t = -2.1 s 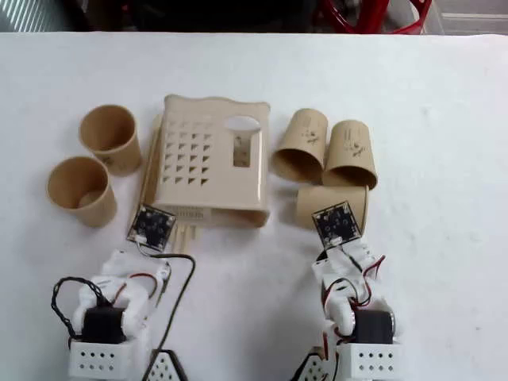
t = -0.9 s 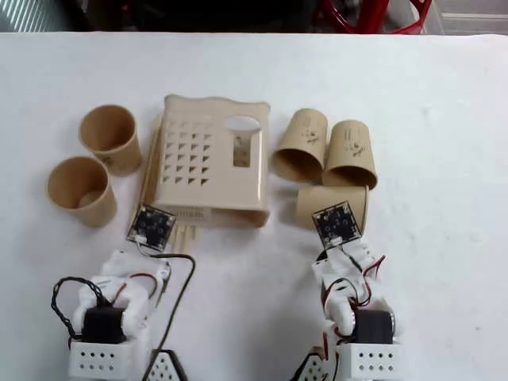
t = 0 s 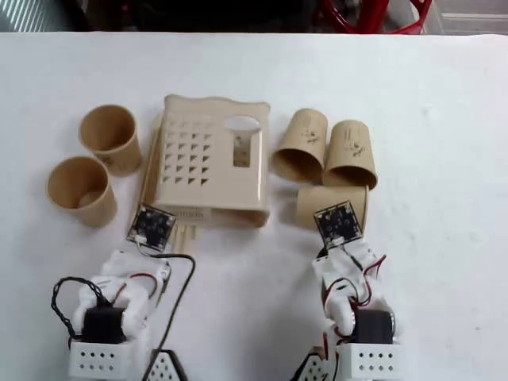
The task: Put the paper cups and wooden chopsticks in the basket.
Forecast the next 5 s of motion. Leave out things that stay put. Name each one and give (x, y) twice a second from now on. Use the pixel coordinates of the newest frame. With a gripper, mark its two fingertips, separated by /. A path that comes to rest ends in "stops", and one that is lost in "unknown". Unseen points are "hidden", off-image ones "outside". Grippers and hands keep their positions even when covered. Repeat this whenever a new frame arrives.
beige plastic basket: (213, 161) (213, 161) (213, 161) (213, 161) (213, 161) (212, 161) (211, 160) (212, 165) (213, 174) (206, 173) (194, 169)
brown paper cup: (302, 147) (302, 147) (302, 147) (302, 147) (302, 147) (302, 147) (302, 147) (302, 147) (301, 146) (301, 139) (302, 130)
left gripper: (149, 237)/(158, 239) (149, 237)/(158, 239) (144, 236)/(153, 238) (117, 236)/(126, 237) (94, 240)/(103, 240) stops
right gripper: (329, 241)/(337, 238) (333, 226)/(342, 224) (322, 195)/(332, 192) (277, 158)/(292, 152) (250, 147)/(282, 136) (245, 150)/(280, 140) (248, 153)/(275, 144) (249, 154)/(267, 146) (250, 147)/(267, 140) (251, 129)/(268, 124) (243, 117)/(260, 112)

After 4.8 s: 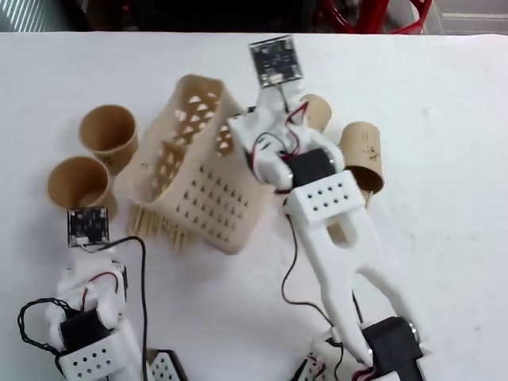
beige plastic basket: (197, 168) (189, 171) (191, 165) (202, 157) (206, 161) (210, 167) (216, 174) (226, 181) (221, 175) stops
right gripper: (249, 115)/(267, 110) (233, 121)/(249, 114) (233, 123)/(248, 114) (249, 127)/(264, 117) (253, 140)/(268, 131) (258, 154)/(274, 143) (265, 169)/(293, 153) (274, 187)/(319, 163) (275, 179)/(327, 154) (293, 201)/(346, 178) (248, 176)/(292, 145)

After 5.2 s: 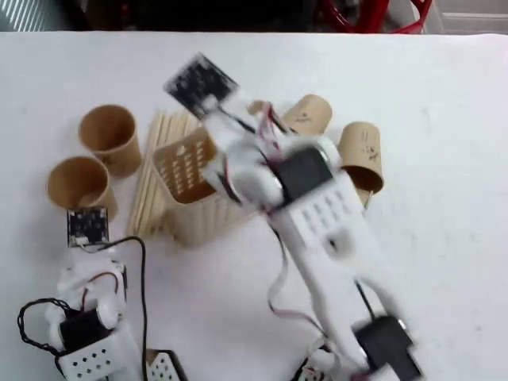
beige plastic basket: (221, 175) (221, 175) (221, 175) (224, 169) (231, 160) (239, 159) (240, 157) (241, 157) (231, 152) stops
right gripper: (228, 164)/(268, 131) (217, 162)/(252, 138) (216, 165)/(240, 144) (225, 161)/(232, 146) (237, 155)/(242, 142) (245, 151)/(251, 138) (244, 148)/(252, 136) (246, 148)/(252, 136) (234, 140)/(242, 128) (230, 143)/(238, 130) (233, 145)/(240, 132)

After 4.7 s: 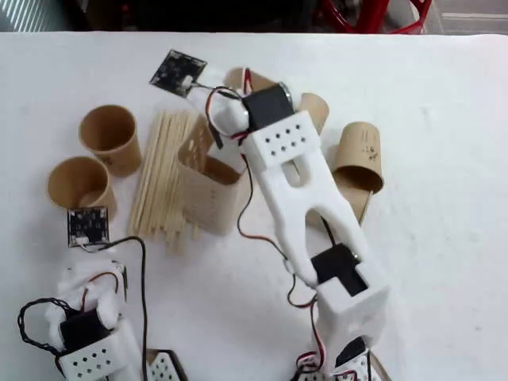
beige plastic basket: (229, 151) (230, 151) (229, 157) (228, 163) (234, 159) (239, 161) (241, 166) stops
right gripper: (229, 146)/(237, 133) (235, 144)/(243, 131) (235, 149)/(239, 135) (236, 155)/(236, 140) (242, 154)/(241, 138) (248, 156)/(248, 139) (247, 160)/(250, 136) (246, 161)/(257, 127) (291, 179)/(317, 142) (352, 200)/(384, 164) (363, 179)/(396, 145)

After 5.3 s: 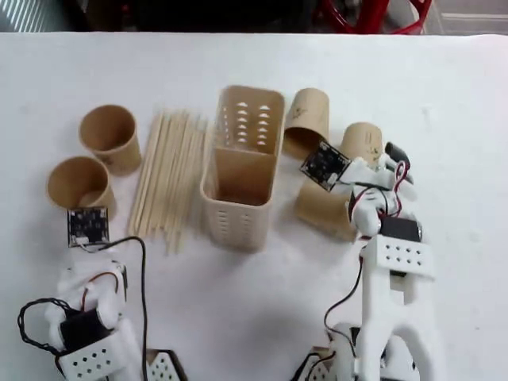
brown paper cup: (361, 159) (359, 158) (361, 156) (374, 164) (325, 159) (289, 151) (272, 139) (256, 126) (249, 121) stops
right gripper: (360, 179)/(389, 147) (359, 174)/(382, 146) (365, 169)/(379, 153) (382, 168)/(394, 160) (348, 144)/(359, 140) (320, 125)/(330, 123) (299, 112)/(311, 110) (279, 98)/(292, 97) (304, 133)/(324, 126) (350, 193)/(378, 179) (354, 218)/(384, 205)

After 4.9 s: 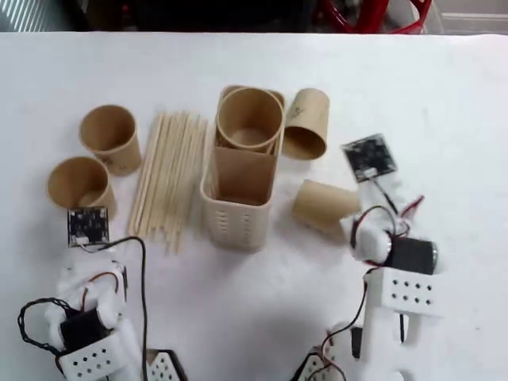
brown paper cup: (330, 210) (332, 206) (331, 199) (358, 185) (405, 188) (383, 163) (324, 93) (278, 82) (262, 88) (256, 94) (252, 108)
right gripper: (357, 217)/(387, 205) (341, 218)/(375, 206) (326, 218)/(358, 204) (342, 206)/(359, 199) (373, 189)/(387, 188) (349, 169)/(363, 165) (290, 105)/(304, 98) (241, 88)/(255, 81) (222, 103)/(241, 91) (222, 112)/(252, 92) (252, 134)/(291, 106)

